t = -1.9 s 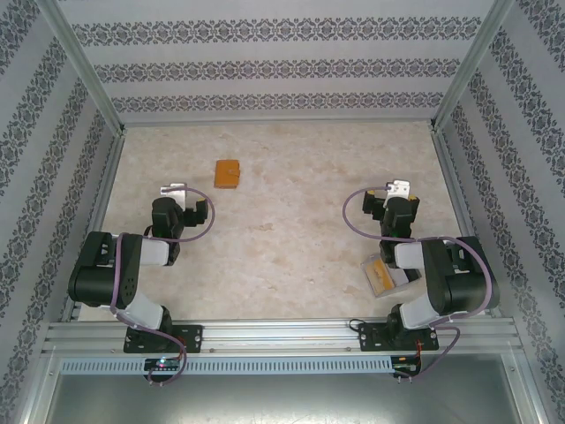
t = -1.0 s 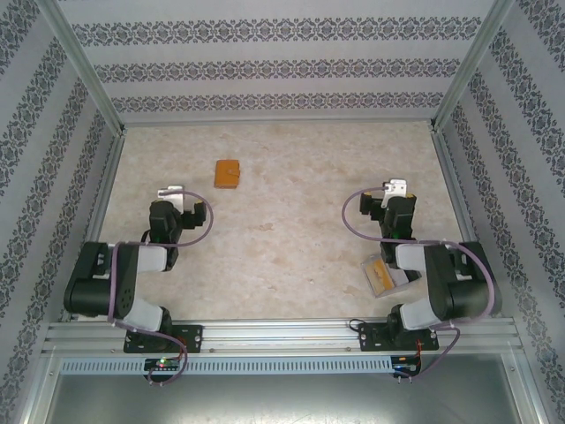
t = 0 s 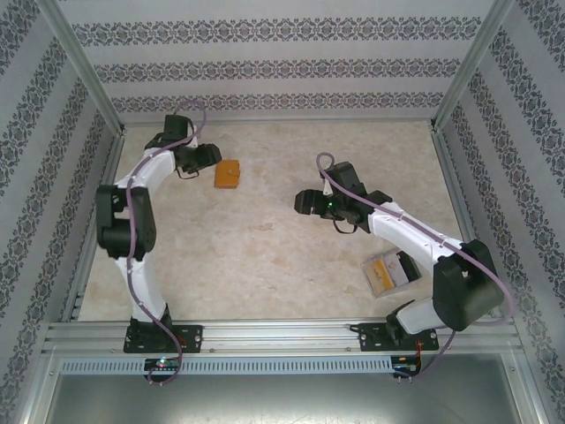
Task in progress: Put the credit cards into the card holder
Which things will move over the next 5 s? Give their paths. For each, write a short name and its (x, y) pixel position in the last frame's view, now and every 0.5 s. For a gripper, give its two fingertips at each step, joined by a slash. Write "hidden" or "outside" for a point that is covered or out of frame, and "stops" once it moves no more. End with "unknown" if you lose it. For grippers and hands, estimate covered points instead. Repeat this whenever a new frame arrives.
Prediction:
orange leather card holder: (227, 174) (227, 174) (233, 184) (264, 229) (279, 254) (279, 254) (278, 254) (279, 254) (281, 253) (283, 247) (281, 248)
robot's left gripper: (204, 164)/(218, 158) (222, 167)/(228, 163) (233, 193)/(236, 190) (266, 244)/(272, 243) (252, 231)/(265, 227) (258, 241)/(272, 237) (261, 249)/(274, 246) (264, 257)/(272, 255) (271, 257)/(272, 257) (273, 250)/(274, 250) (270, 251)/(270, 251)
robot's right gripper: (299, 204)/(320, 208) (295, 203)/(311, 206) (296, 205)/(312, 209) (294, 212)/(309, 216) (287, 233)/(298, 235) (287, 251)/(294, 253) (287, 252)/(294, 253) (286, 248)/(293, 249) (286, 246)/(294, 247) (280, 244)/(294, 244) (283, 246)/(289, 245)

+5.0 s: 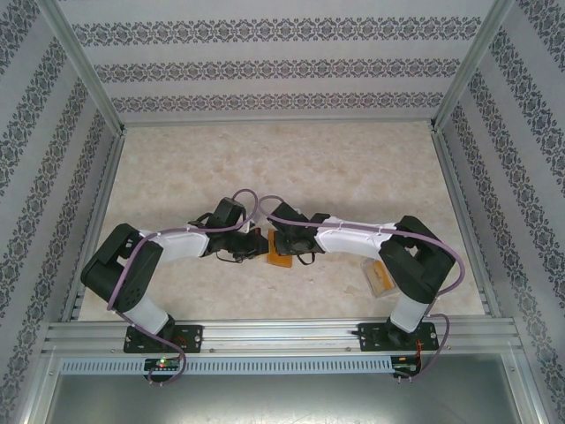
orange leather card holder: (281, 248) (276, 250) (274, 251) (276, 247) (274, 245) stops
robot's left gripper: (270, 251)/(270, 251) (267, 253)/(267, 253) (263, 255)/(266, 254) (248, 252)/(264, 248) (257, 244)/(275, 240) (258, 243)/(279, 238) (257, 242)/(278, 238) (260, 241)/(272, 238) (257, 240)/(269, 238) (258, 240)/(269, 238) (262, 236)/(262, 236)
robot's right gripper: (284, 246)/(289, 245) (302, 252)/(308, 251) (298, 252)/(306, 252) (295, 242)/(297, 242) (292, 237)/(294, 237) (284, 234)/(285, 235) (283, 234)/(285, 234) (288, 234)/(290, 235) (291, 234)/(292, 235) (291, 236)/(293, 236) (299, 240)/(301, 240)

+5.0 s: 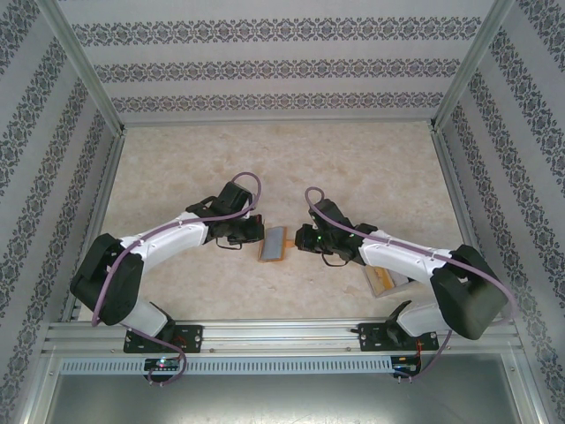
orange leather card holder: (272, 243) (274, 243) (277, 244) (280, 245) (282, 245) (285, 242) (271, 250) stops
clear plastic card tray: (391, 271) (391, 271) (391, 271) (391, 271) (378, 268) (351, 254) (340, 246) (327, 230) (320, 217) (316, 209) (316, 209)
orange credit card: (381, 275) (381, 275) (381, 275) (381, 275) (373, 270) (348, 258) (334, 251) (320, 232) (311, 217) (306, 208) (306, 208)
robot's left gripper: (262, 236)/(263, 236) (261, 237)/(262, 237) (260, 239)/(261, 239) (262, 239)/(262, 239) (265, 236)/(265, 236) (266, 233)/(266, 233) (254, 236)/(254, 236) (257, 241)/(270, 241) (261, 223)/(275, 219) (266, 210)/(280, 204) (260, 202)/(282, 192)
robot's right gripper: (298, 239)/(300, 240) (301, 239)/(310, 240) (365, 224)/(388, 238) (407, 254)/(429, 283) (379, 250)/(396, 277) (350, 237)/(369, 261) (330, 243)/(351, 265) (311, 221)/(330, 242) (298, 205)/(316, 220) (306, 192)/(319, 196) (333, 178)/(358, 188)

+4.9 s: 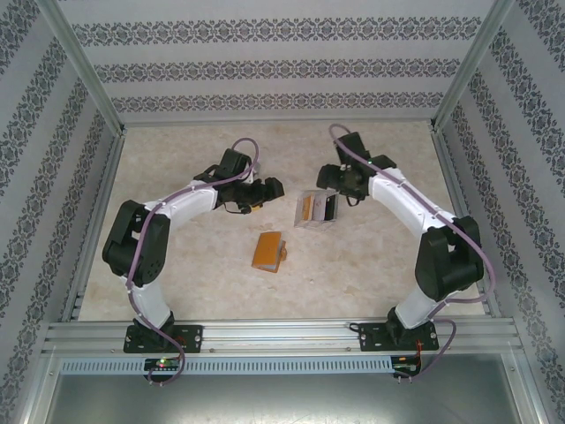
robot's left gripper: (262, 204)/(282, 195) (247, 196)/(272, 186) (236, 189)/(260, 179) (244, 199)/(267, 188) (243, 206)/(266, 193) (238, 210)/(261, 196) (233, 209)/(256, 195) stops
robot's right gripper: (325, 183)/(349, 190) (324, 187)/(347, 198) (302, 186)/(322, 195) (298, 191)/(312, 189) (294, 207)/(304, 205) (292, 211)/(303, 208) (295, 211)/(306, 207) (298, 209)/(308, 205) (300, 208)/(307, 205) (302, 207)/(306, 205) (303, 204)/(306, 203)

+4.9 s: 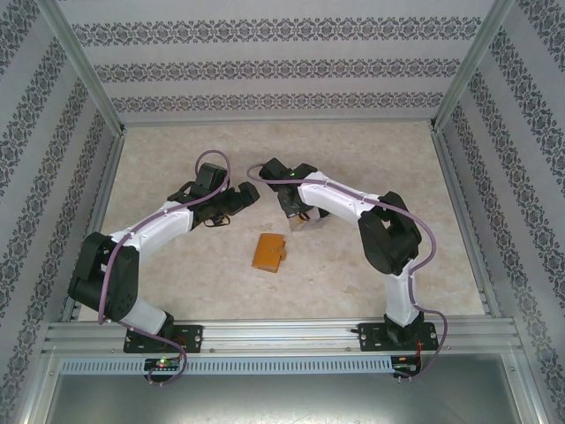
orange credit card: (299, 211) (300, 212) (301, 212) (302, 210) (303, 207) (303, 200) (300, 186) (289, 175) (288, 176) (287, 181) (285, 208)
robot's left gripper: (231, 212)/(255, 197) (231, 212)/(255, 198) (231, 213)/(255, 199) (232, 213)/(255, 199) (232, 214)/(256, 200) (243, 209)/(264, 195) (276, 188)/(284, 176) (283, 176)/(284, 174) (284, 173)/(285, 173) (283, 175)/(284, 174) (258, 200)/(271, 190)
robot's right gripper: (304, 204)/(305, 204) (297, 208)/(305, 206) (302, 210)/(310, 206) (305, 207)/(311, 204) (306, 203)/(307, 203) (307, 198)/(307, 198) (303, 184)/(303, 184) (296, 179)/(297, 179) (294, 178)/(297, 183) (290, 177)/(290, 177) (289, 205)/(289, 205)

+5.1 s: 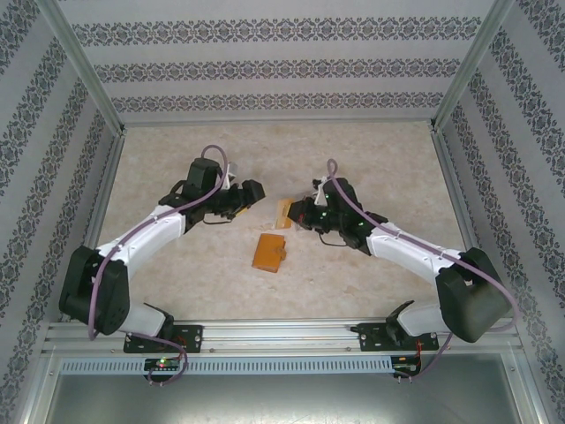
orange credit card: (284, 214) (279, 240) (298, 248) (300, 250) (302, 252) (303, 251) (303, 250) (303, 250) (303, 250) (302, 248) (303, 245)
robot's left gripper: (251, 205)/(266, 195) (232, 228)/(255, 221) (240, 232)/(270, 233) (255, 242)/(284, 252) (254, 245)/(283, 255) (252, 235)/(273, 241) (254, 241)/(284, 250) (256, 245)/(285, 254) (255, 243)/(282, 252) (257, 239)/(275, 245) (258, 234)/(258, 234)
robot's right gripper: (287, 213)/(287, 213) (281, 239)/(281, 239) (300, 245)/(300, 245) (306, 250)/(306, 250) (307, 248)/(307, 248) stops

